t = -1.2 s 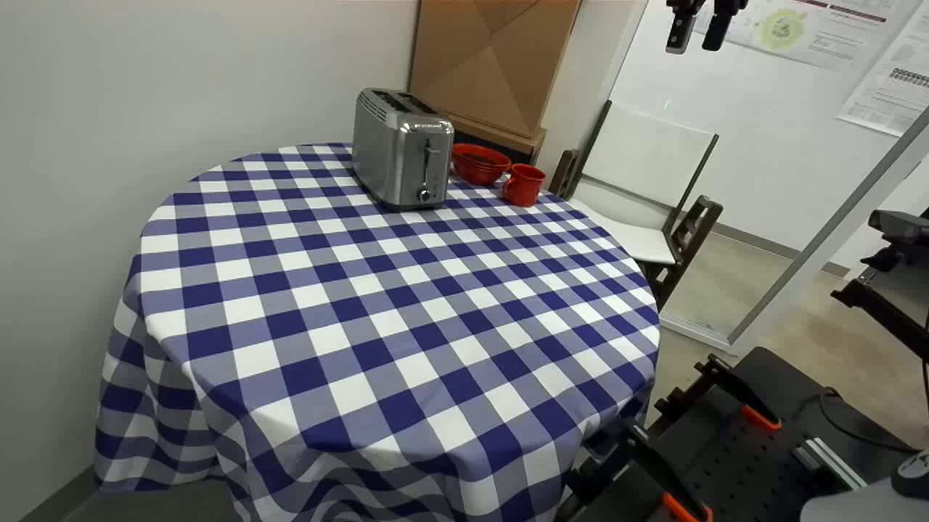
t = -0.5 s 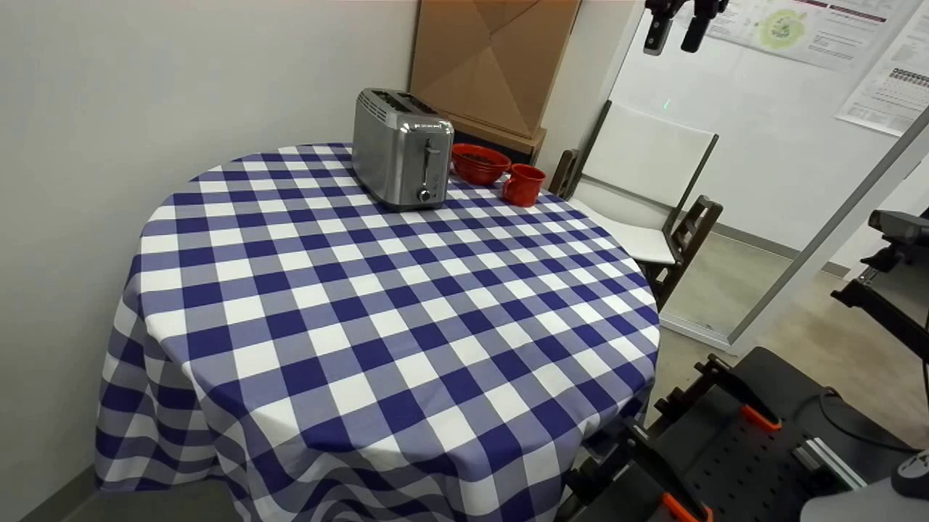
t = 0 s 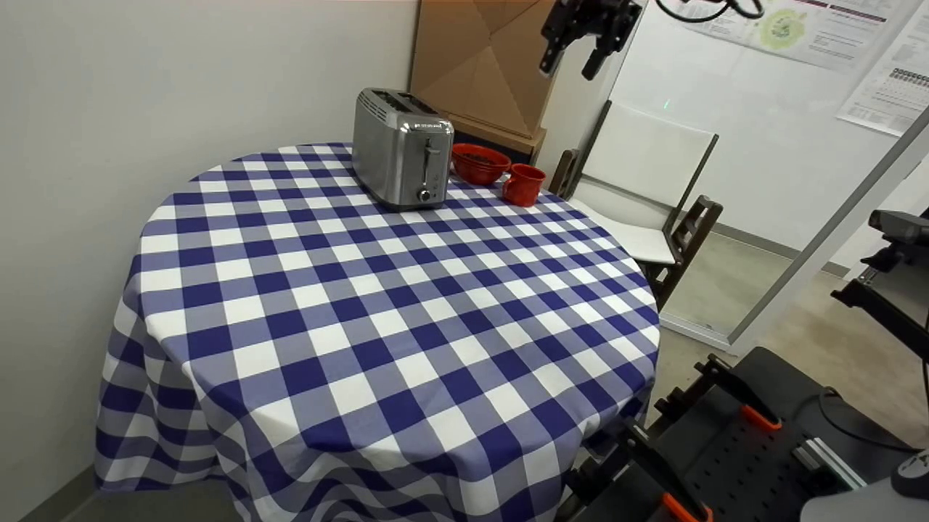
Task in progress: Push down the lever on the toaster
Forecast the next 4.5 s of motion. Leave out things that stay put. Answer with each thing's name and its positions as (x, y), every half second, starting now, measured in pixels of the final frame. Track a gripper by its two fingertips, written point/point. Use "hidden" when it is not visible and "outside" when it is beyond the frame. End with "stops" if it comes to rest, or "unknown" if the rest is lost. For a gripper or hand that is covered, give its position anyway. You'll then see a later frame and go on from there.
black toaster lever: (433, 149) (433, 149) (433, 149) (431, 158) (429, 169) (427, 179) stops
gripper: (584, 77)/(545, 76) (505, 106)/(482, 108) (450, 123)/(448, 123) (429, 146)/(428, 146) (424, 173)/(423, 174) (423, 177)/(422, 177) (425, 175)/(424, 175) (478, 155)/(476, 155) (543, 149)/(521, 148) (570, 121)/(532, 120)

